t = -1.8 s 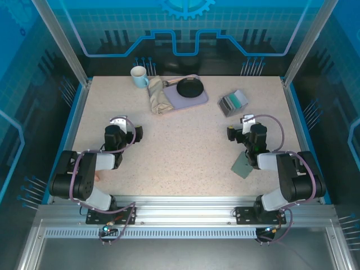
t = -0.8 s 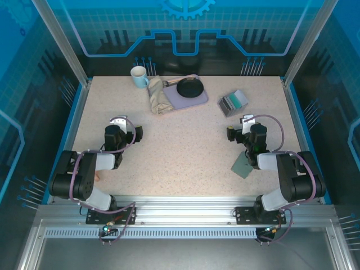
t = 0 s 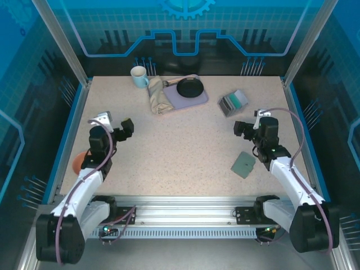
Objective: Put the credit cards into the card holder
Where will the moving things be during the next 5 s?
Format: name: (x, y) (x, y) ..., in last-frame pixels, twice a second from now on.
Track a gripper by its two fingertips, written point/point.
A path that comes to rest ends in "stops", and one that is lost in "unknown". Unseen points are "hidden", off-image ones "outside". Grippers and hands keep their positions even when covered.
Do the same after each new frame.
green card holder wallet: (244, 165) (244, 165) (229, 162) (215, 160) (210, 159) (208, 160) (206, 160) (205, 160) (207, 160) (208, 159) (209, 157)
robot's left gripper: (108, 124)/(127, 120) (134, 132)/(147, 123) (149, 140)/(163, 132) (160, 149)/(173, 141) (186, 148)/(197, 143) (192, 155)/(201, 151) (195, 158)/(203, 154) (196, 160)/(204, 157) (198, 161)/(200, 160) (201, 158)/(201, 158) (202, 157)/(202, 157)
robot's right gripper: (239, 123)/(259, 126) (235, 148)/(249, 155) (219, 157)/(233, 163) (201, 148)/(214, 153) (212, 154)/(219, 157) (208, 155)/(213, 158) (211, 157)/(216, 159) (211, 160)/(215, 161) (212, 159)/(216, 161) (213, 158)/(219, 160) (207, 157)/(215, 159)

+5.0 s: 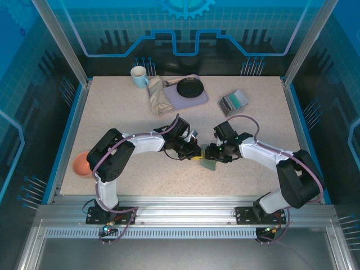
green card holder wallet: (209, 157) (209, 157) (206, 160) (202, 162) (199, 163) stops
clear box of cards: (233, 103) (233, 103) (233, 103) (233, 103) (233, 103) (233, 103) (232, 103) (223, 109) (209, 127) (206, 131) (206, 131)
black credit card: (224, 108) (224, 108) (224, 108) (224, 108) (224, 108) (224, 108) (223, 108) (214, 111) (200, 128) (198, 133) (198, 133)
robot's left gripper: (202, 157)/(202, 157) (202, 157)/(202, 157) (198, 160)/(198, 160) (194, 163)/(194, 163) (187, 164)/(192, 161) (180, 146)/(192, 142) (172, 130)/(185, 124) (172, 129)/(185, 124) (168, 141)/(181, 136) (171, 143)/(182, 136) (172, 140)/(182, 131)
robot's right gripper: (207, 157)/(215, 159) (211, 156)/(218, 157) (222, 160)/(227, 160) (218, 163)/(223, 163) (220, 150)/(233, 150) (241, 94)/(256, 103) (233, 84)/(246, 92) (220, 100)/(229, 105) (207, 126)/(215, 127) (213, 121)/(227, 121) (196, 126)/(203, 124)

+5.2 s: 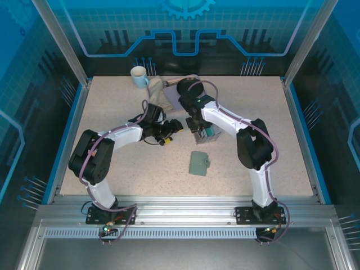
robot's right gripper: (196, 129)/(203, 127) (198, 130)/(205, 127) (199, 129)/(206, 126) (201, 128)/(207, 125) (202, 127)/(207, 125) (204, 126)/(206, 125) (203, 127)/(208, 125) (204, 128)/(210, 125) (206, 125)/(209, 124) stops

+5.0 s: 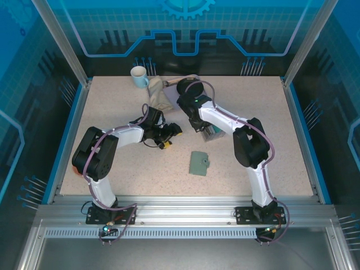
black credit card: (205, 132) (205, 129) (202, 117) (191, 113) (189, 112) (193, 116) (197, 149) (204, 163) (205, 163) (204, 161) (202, 158)
robot's left gripper: (171, 143)/(181, 134) (171, 143)/(181, 134) (175, 130)/(183, 120) (185, 115)/(188, 107) (187, 109)/(187, 109) (185, 114)/(188, 109) (172, 146)/(182, 138) (173, 152)/(184, 145) (180, 155)/(191, 150) (185, 161)/(196, 157) (186, 159)/(197, 154)
robot's right gripper: (206, 124)/(207, 124) (205, 122)/(205, 122) (205, 115)/(205, 115) (195, 110)/(195, 110) (193, 109)/(194, 110) (193, 110)/(193, 110) (200, 147)/(200, 147) (207, 160)/(207, 160) (213, 162)/(213, 162) (207, 159)/(207, 159) (203, 155)/(203, 155)

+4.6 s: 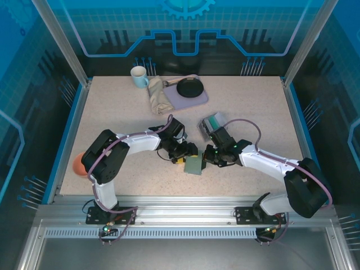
black credit card: (204, 161) (202, 157) (199, 155) (197, 154) (197, 154) (199, 155) (204, 158) stops
robot's left gripper: (185, 161)/(196, 157) (185, 158)/(198, 153) (184, 157)/(196, 152) (186, 157)/(194, 154) (189, 155)/(191, 154) (179, 151)/(180, 151) (174, 158)/(175, 158) (173, 161)/(173, 161) stops
robot's right gripper: (206, 158)/(206, 158) (203, 154)/(203, 154) (200, 152)/(200, 152) (198, 152)/(198, 152) (198, 152)/(198, 152) (202, 152)/(202, 152) (206, 154)/(206, 154) stops

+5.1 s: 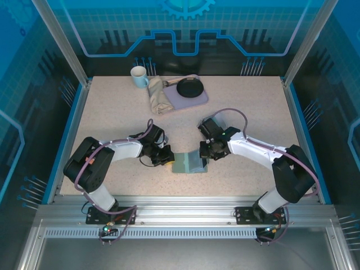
black credit card: (204, 159) (198, 158) (193, 158) (194, 157) (201, 158) (201, 160) (203, 160) (203, 160) (197, 159) (191, 159) (194, 160)
robot's right gripper: (205, 155)/(205, 155) (201, 154)/(201, 154) (193, 153)/(193, 153) (195, 149)/(195, 149) (204, 153)/(204, 153) (204, 156)/(204, 156) (206, 155)/(206, 155) (205, 155)/(205, 155) (198, 154)/(198, 154) (191, 155)/(191, 155) (192, 154)/(192, 154)

